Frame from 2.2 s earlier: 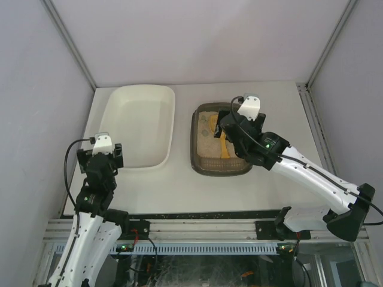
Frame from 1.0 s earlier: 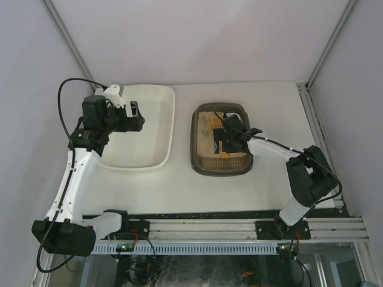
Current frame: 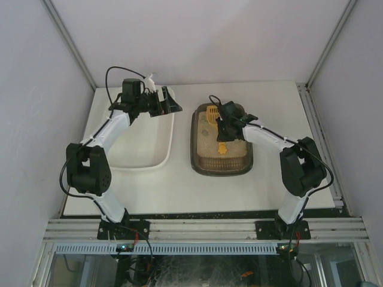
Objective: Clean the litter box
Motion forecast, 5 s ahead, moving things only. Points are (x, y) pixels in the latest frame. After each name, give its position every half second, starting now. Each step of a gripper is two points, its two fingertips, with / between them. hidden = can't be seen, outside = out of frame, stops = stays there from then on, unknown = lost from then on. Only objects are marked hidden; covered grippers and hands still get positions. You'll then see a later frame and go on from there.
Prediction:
yellow slotted litter scoop: (218, 126) (211, 129) (207, 130) (208, 129) (211, 126) (213, 124) (225, 132) (222, 138) (219, 138) stops
robot's left gripper: (169, 112)/(182, 109) (185, 114)/(195, 110) (190, 112)/(198, 109) (198, 117)/(200, 116) (202, 114)/(202, 114) (198, 113)/(202, 111) (166, 106)/(182, 96) (178, 124)/(193, 112) (177, 123)/(191, 112) (159, 110)/(175, 100) (145, 121)/(163, 112)
robot's right gripper: (222, 140)/(223, 139) (216, 145)/(218, 144) (211, 147)/(213, 147) (211, 146)/(213, 146) (212, 145)/(216, 145) (211, 144)/(213, 145) (226, 150)/(226, 150) (221, 154)/(222, 154) (212, 153)/(213, 153) (209, 152)/(210, 152) (217, 155)/(217, 155)

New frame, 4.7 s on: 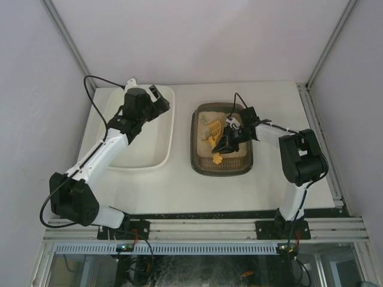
yellow slotted litter scoop: (215, 139) (218, 136) (220, 134) (221, 134) (219, 136) (218, 134) (217, 132) (186, 124) (171, 140) (166, 143) (187, 127)
small grey litter clump: (207, 134) (211, 131) (215, 128) (217, 129) (215, 131) (212, 127) (209, 122) (178, 118) hidden (144, 163) (146, 164)
robot's left gripper: (151, 112)/(167, 103) (138, 122)/(158, 116) (110, 127)/(131, 120) (97, 136)/(118, 127) (92, 144)/(111, 133) (87, 144)/(106, 133) (83, 152)/(101, 140) (75, 153)/(91, 139) (75, 153)/(91, 138) (75, 153)/(92, 138) (94, 135)/(113, 124)
robot's right gripper: (213, 153)/(213, 153) (219, 157)/(220, 157) (219, 150)/(219, 150) (220, 148)/(220, 148) (215, 154)/(216, 154) (219, 149)/(219, 150) (214, 150)/(214, 150) (189, 145)/(189, 145) (177, 164)/(177, 163) (175, 159)/(176, 159) (190, 151)/(190, 151)

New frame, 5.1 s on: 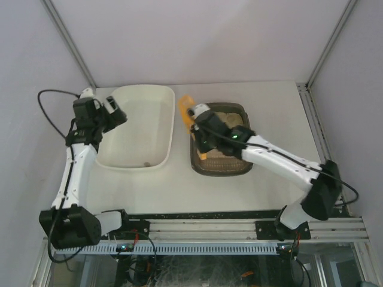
yellow slotted litter scoop: (191, 124) (219, 136) (220, 135) (213, 132) (209, 131) (207, 130) (212, 133) (219, 136) (219, 132) (217, 128) (215, 126)
small grey litter clump: hidden (203, 120) (203, 120) (203, 120) (203, 120) (202, 121) (207, 125) (213, 129) (214, 125) (212, 120) (210, 120)
robot's left gripper: (106, 124)/(125, 114) (175, 101)/(190, 94) (190, 109)/(202, 100) (194, 110)/(206, 100) (196, 111)/(207, 101) (195, 115)/(206, 105) (195, 114)/(206, 105) (192, 117)/(203, 108) (174, 110)/(187, 103) (170, 116)/(184, 108) (169, 119)/(183, 112)
robot's right gripper: (197, 145)/(198, 144) (219, 154)/(220, 154) (216, 151)/(217, 151) (208, 148)/(209, 148) (202, 145)/(203, 145) (200, 145)/(200, 145) (207, 151)/(207, 152) (213, 154)/(214, 155) (213, 148)/(213, 149) (211, 145)/(211, 145) (209, 142)/(209, 142)

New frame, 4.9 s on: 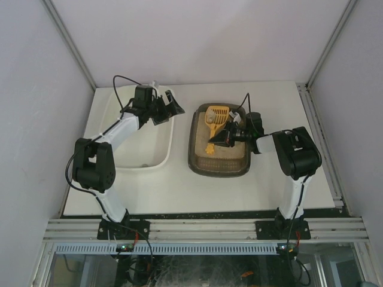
yellow slotted litter scoop: (215, 125) (215, 132) (214, 132) (214, 133) (218, 134) (218, 133) (219, 131) (210, 129) (184, 122) (170, 129) (162, 139)
small grey litter clump: (210, 119) (210, 126) (211, 126) (211, 127) (214, 128) (215, 127) (215, 126) (205, 124) (178, 118) (166, 127) hidden
small grey litter clump: (211, 115) (212, 123) (212, 123) (212, 124) (215, 126) (217, 126) (218, 124) (209, 123) (182, 119) (169, 132) hidden
small grey litter clump: (209, 114) (209, 121) (208, 122) (209, 123) (213, 125) (214, 125) (218, 124) (216, 123) (187, 117) (170, 126) hidden
robot's left gripper: (169, 119)/(184, 112) (167, 119)/(182, 113) (150, 124)/(167, 122) (131, 138)/(151, 135) (126, 138)/(145, 134) (124, 139)/(144, 135) (123, 139)/(143, 135) (120, 138)/(141, 134) (100, 134)/(119, 127) (87, 137)/(105, 127) (75, 138)/(93, 124)
robot's right gripper: (209, 141)/(209, 142) (208, 147)/(209, 147) (208, 146)/(208, 147) (208, 148)/(208, 149) (211, 151)/(211, 151) (212, 150)/(212, 150) (213, 146)/(213, 147) (212, 147)/(212, 147) (188, 143)/(188, 143) (174, 150)/(174, 150) (174, 154)/(175, 154)

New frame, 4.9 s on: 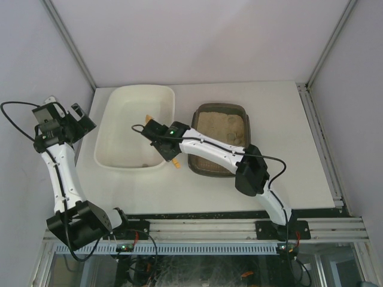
yellow slotted litter scoop: (161, 139) (167, 141) (182, 121) (218, 131) (223, 134) (227, 137) (228, 137) (228, 135) (227, 136) (233, 141) (230, 137)
robot's left gripper: (75, 137)/(93, 124) (81, 134)/(99, 122) (118, 105)/(135, 103) (146, 112)/(161, 111) (151, 122)/(167, 114) (151, 120)/(165, 109) (151, 120)/(165, 109) (151, 120)/(165, 110) (151, 122)/(166, 111) stops
robot's right gripper: (173, 155)/(174, 154) (182, 154)/(182, 154) (190, 142)/(191, 142) (219, 147)/(220, 147) (232, 153)/(233, 153) (232, 154)/(232, 154) (232, 154)/(233, 154) (229, 154)/(229, 154) (222, 152)/(223, 152) (231, 159)/(232, 159) (227, 154)/(227, 154)

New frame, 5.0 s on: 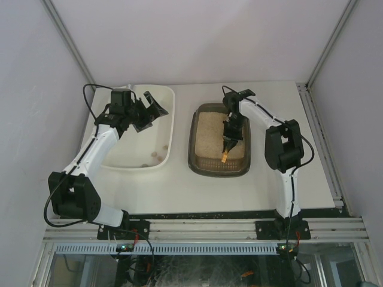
yellow slotted litter scoop: (229, 136) (222, 135) (216, 136) (218, 139) (218, 141) (222, 142) (224, 142) (222, 142) (222, 138) (222, 138) (218, 138)
robot's left gripper: (152, 124)/(167, 113) (154, 125)/(168, 115) (154, 126)/(169, 115) (152, 125)/(167, 115) (133, 117)/(153, 112) (118, 129)/(140, 127) (115, 136)/(138, 134) (117, 140)/(139, 138) (117, 140)/(139, 138) (119, 141)/(141, 140) (106, 141)/(127, 135)
robot's right gripper: (225, 153)/(226, 153) (216, 151)/(216, 151) (211, 151)/(211, 151) (213, 153)/(213, 153) (214, 161)/(214, 162) (219, 156)/(219, 156) (217, 158)/(217, 158) (216, 158)/(216, 158) (215, 154)/(215, 154) (217, 152)/(217, 152) (212, 155)/(213, 156)

